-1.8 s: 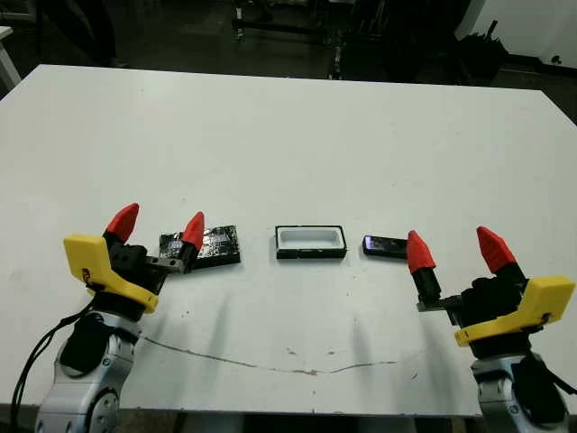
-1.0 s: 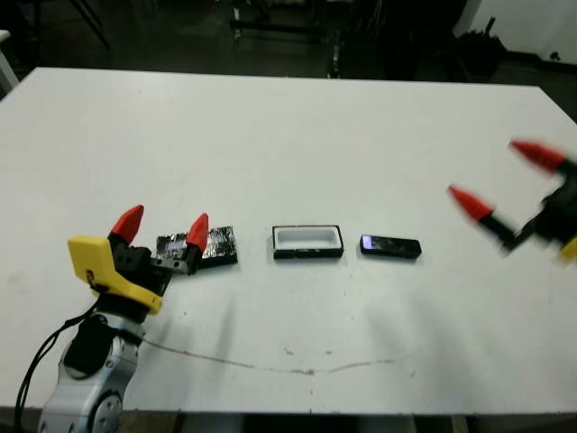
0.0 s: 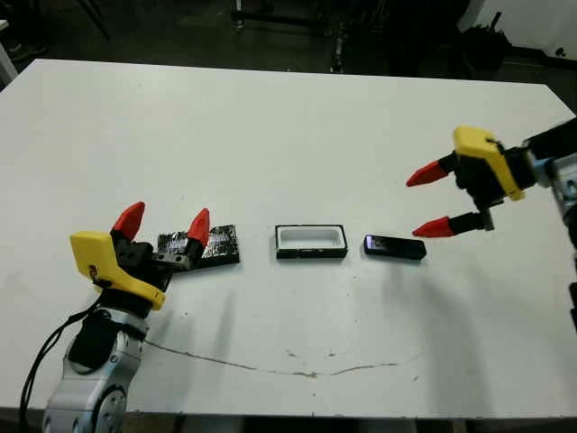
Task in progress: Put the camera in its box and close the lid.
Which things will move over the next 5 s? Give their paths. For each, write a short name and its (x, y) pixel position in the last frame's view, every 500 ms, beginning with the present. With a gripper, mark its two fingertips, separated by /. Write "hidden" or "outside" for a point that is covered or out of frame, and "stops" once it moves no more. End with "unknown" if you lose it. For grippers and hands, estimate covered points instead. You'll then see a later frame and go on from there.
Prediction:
black camera: (395, 247) (395, 247) (395, 247) (395, 247) (395, 247) (395, 246) (394, 241) (394, 235) (392, 196) (380, 165) (329, 167)
right gripper: (413, 233)/(407, 185) (380, 241)/(377, 197) (379, 250)/(373, 206) (377, 260)/(369, 215) (377, 267)/(368, 222) (376, 270)/(368, 228) (372, 254)/(369, 225) (370, 240)/(371, 222) (368, 193)/(374, 178) (356, 157)/(366, 143) (304, 162)/(313, 143)

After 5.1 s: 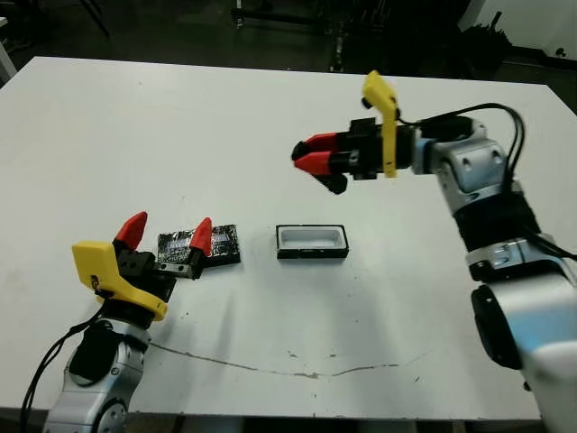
black camera: (319, 168) (316, 186) (313, 204) (309, 223) (312, 226) (315, 228) (318, 230) (318, 233) (314, 236) stops
left gripper: (145, 212)/(209, 217) (145, 212)/(210, 218) (146, 213)/(210, 218) (146, 213)/(211, 218) (146, 213)/(211, 218) (145, 213)/(210, 218) (145, 213)/(210, 218) (144, 214)/(209, 219) (144, 214)/(209, 220) (144, 214)/(209, 220) (148, 176)/(200, 218)
right gripper: (294, 163)/(302, 143) (291, 183)/(298, 163) (287, 202)/(294, 183) (284, 222)/(290, 202) (286, 226)/(292, 207) (290, 230)/(296, 210) (292, 233)/(297, 212) (295, 238)/(298, 215) (303, 250)/(304, 216) (310, 251)/(312, 206) (375, 238)/(398, 208)

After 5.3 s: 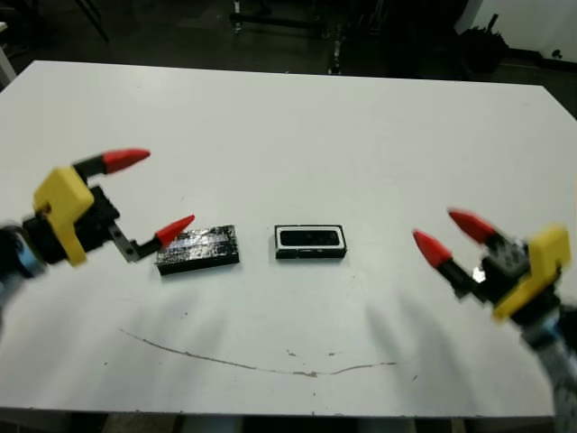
glossy black box lid: (198, 249) (198, 249) (199, 249) (199, 249) (199, 249) (199, 249) (199, 249) (200, 246) (203, 240) (212, 226) (246, 224)
left gripper: (150, 153)/(194, 216) (184, 166)/(197, 235) (199, 201)/(203, 263) (198, 214)/(202, 273) (198, 213)/(202, 271) (198, 215)/(201, 271) (196, 217)/(201, 270) (194, 221)/(201, 265) (197, 224)/(203, 257) (204, 213)/(214, 244) (237, 212)/(247, 243)
right gripper: (414, 231)/(449, 210) (437, 270)/(453, 264) (454, 269)/(459, 266) (453, 271)/(460, 268) (448, 275)/(455, 272) (444, 278)/(450, 276) (442, 280)/(448, 277) (442, 279)/(448, 276) (441, 280)/(447, 277) stops

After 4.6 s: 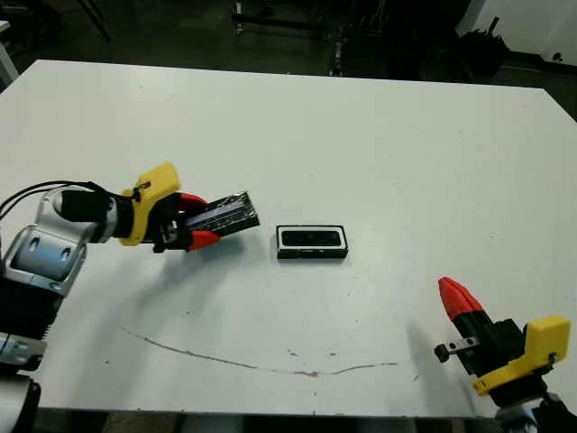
glossy black box lid: (219, 218) (253, 225) (271, 226) (272, 225) (275, 229) (279, 233) (282, 235) (287, 236) stops
left gripper: (209, 206)/(221, 237) (244, 213)/(254, 244) (264, 215)/(272, 245) (266, 214)/(273, 244) (268, 218)/(274, 249) (272, 221)/(278, 253) (277, 222)/(281, 255) (280, 222)/(286, 255) (282, 222)/(288, 256) stops
right gripper: (439, 280)/(444, 277) (437, 278)/(443, 276) (435, 278)/(440, 275) (433, 279)/(439, 276) (432, 280)/(437, 277) (431, 281)/(437, 279) (432, 283)/(437, 280) (431, 285)/(437, 282) (429, 286)/(436, 284) (429, 287)/(435, 284) (436, 285)/(442, 282)

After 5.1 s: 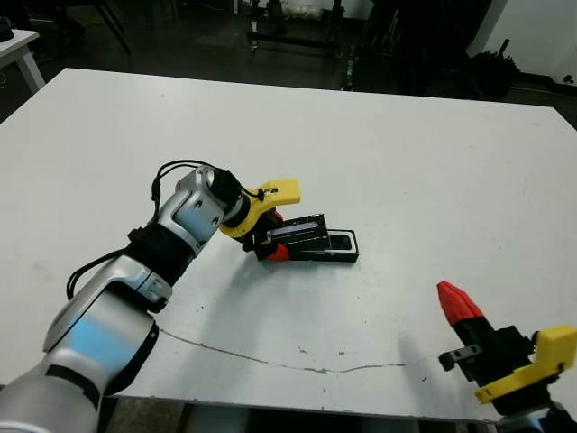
glossy black box lid: (291, 236) (292, 236) (293, 236) (295, 236) (294, 251) (291, 262) stops
left gripper: (285, 223)/(289, 256) (288, 217)/(290, 257) (291, 213)/(290, 257) (292, 210)/(292, 258) (297, 212)/(300, 263) (286, 194)/(292, 246) (285, 176)/(272, 237) (298, 186)/(255, 248) (300, 209)/(247, 260) (294, 218)/(246, 265) (289, 227)/(245, 274)
right gripper: (437, 284)/(444, 281) (446, 280)/(452, 278) (450, 278)/(457, 275) (449, 280)/(454, 276) (446, 281)/(451, 277) (444, 282)/(450, 278) (443, 283)/(449, 279) (441, 284)/(447, 280) stops

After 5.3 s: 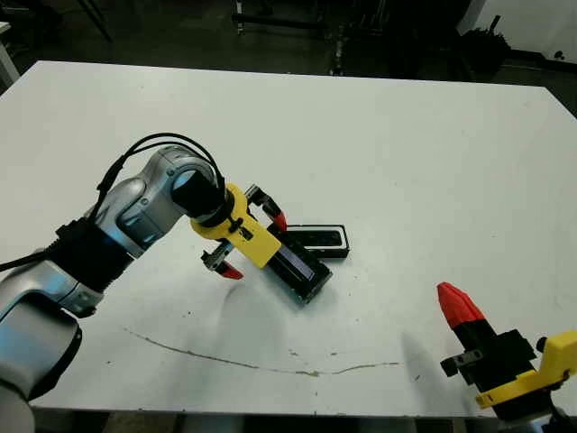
left gripper: (285, 231)/(243, 277) (290, 229)/(248, 275) (295, 227)/(253, 274) (300, 225)/(259, 272) (303, 231)/(265, 272) (304, 238)/(273, 270) (295, 248)/(285, 258) (290, 235)/(279, 247) (288, 211)/(264, 239) (292, 209)/(252, 248) (297, 212)/(251, 254)

